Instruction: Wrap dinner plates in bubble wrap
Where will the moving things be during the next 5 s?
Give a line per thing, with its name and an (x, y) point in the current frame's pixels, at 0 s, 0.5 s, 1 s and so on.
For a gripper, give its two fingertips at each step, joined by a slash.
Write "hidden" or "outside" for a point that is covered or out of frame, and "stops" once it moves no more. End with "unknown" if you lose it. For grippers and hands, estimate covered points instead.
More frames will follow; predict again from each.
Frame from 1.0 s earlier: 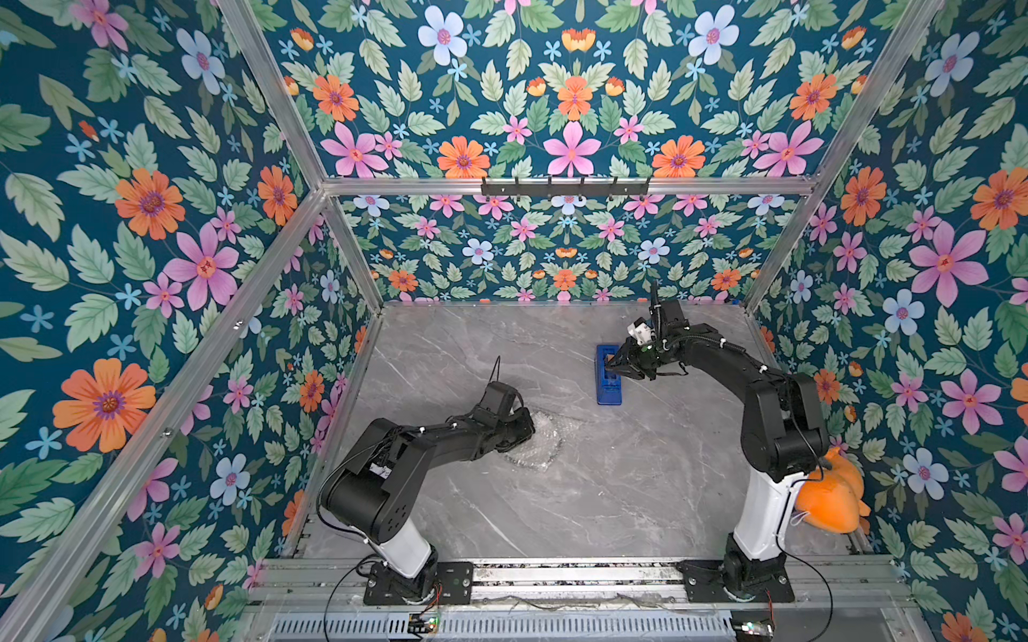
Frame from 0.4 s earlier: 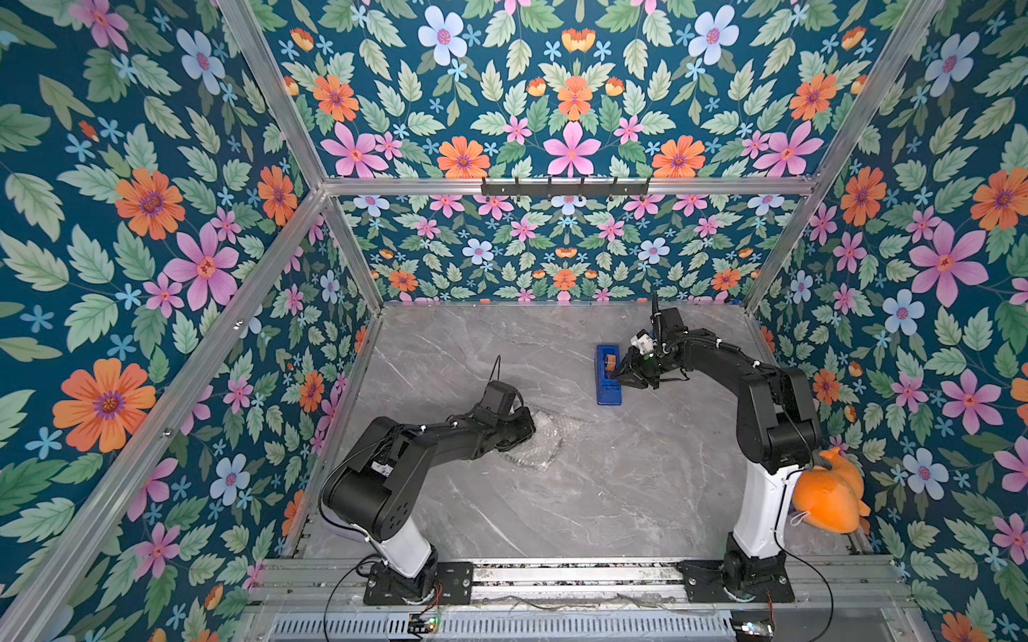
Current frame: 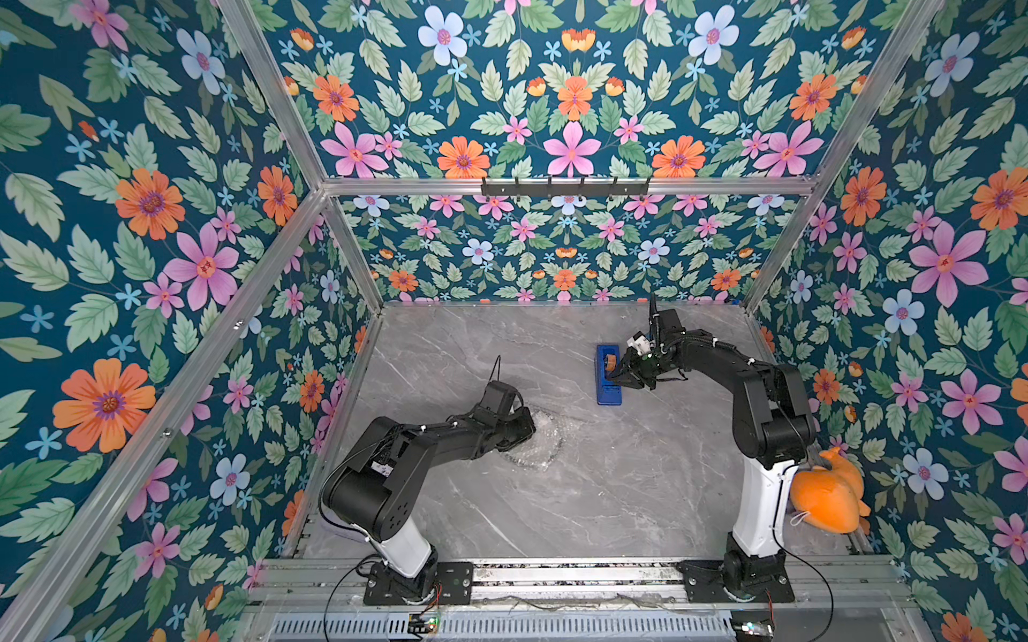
robot's right gripper: (608, 378)/(613, 382) (610, 370)/(611, 370) (607, 389)/(608, 389) (611, 409)/(611, 410) (616, 409)/(616, 409) (618, 417)/(618, 418) (591, 421)/(591, 421) (539, 410)/(539, 410) (541, 424)/(541, 424) (544, 429)/(544, 429) (548, 419)/(558, 421)

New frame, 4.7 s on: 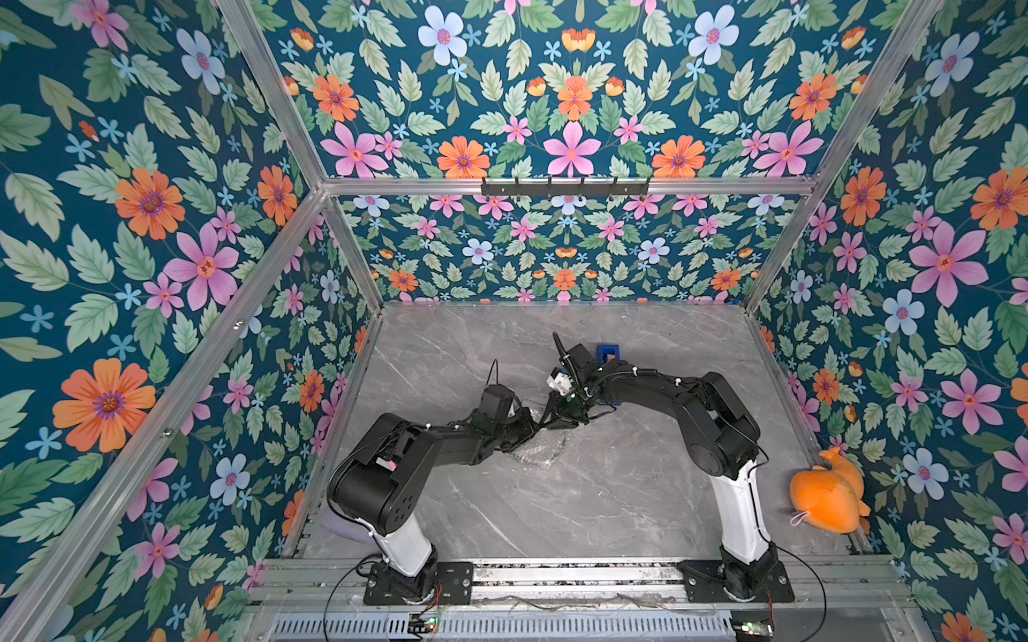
robot's left gripper: (538, 428)/(538, 428) (538, 428)/(538, 428) (539, 427)/(539, 427) (540, 428)/(540, 428) (539, 428)/(539, 428) (538, 429)/(538, 429) (537, 425)/(541, 423) (504, 372)/(526, 366) (398, 396)/(436, 386) (389, 406)/(428, 394) (398, 395)/(436, 386)
robot's right gripper: (542, 424)/(548, 426) (542, 425)/(545, 426) (537, 417)/(537, 417) (539, 398)/(539, 398) (539, 412)/(539, 412) (540, 426)/(540, 426) (546, 426)/(549, 426) (618, 410)/(640, 411) (727, 434)/(771, 452) (689, 403)/(726, 410) (686, 392)/(722, 397)

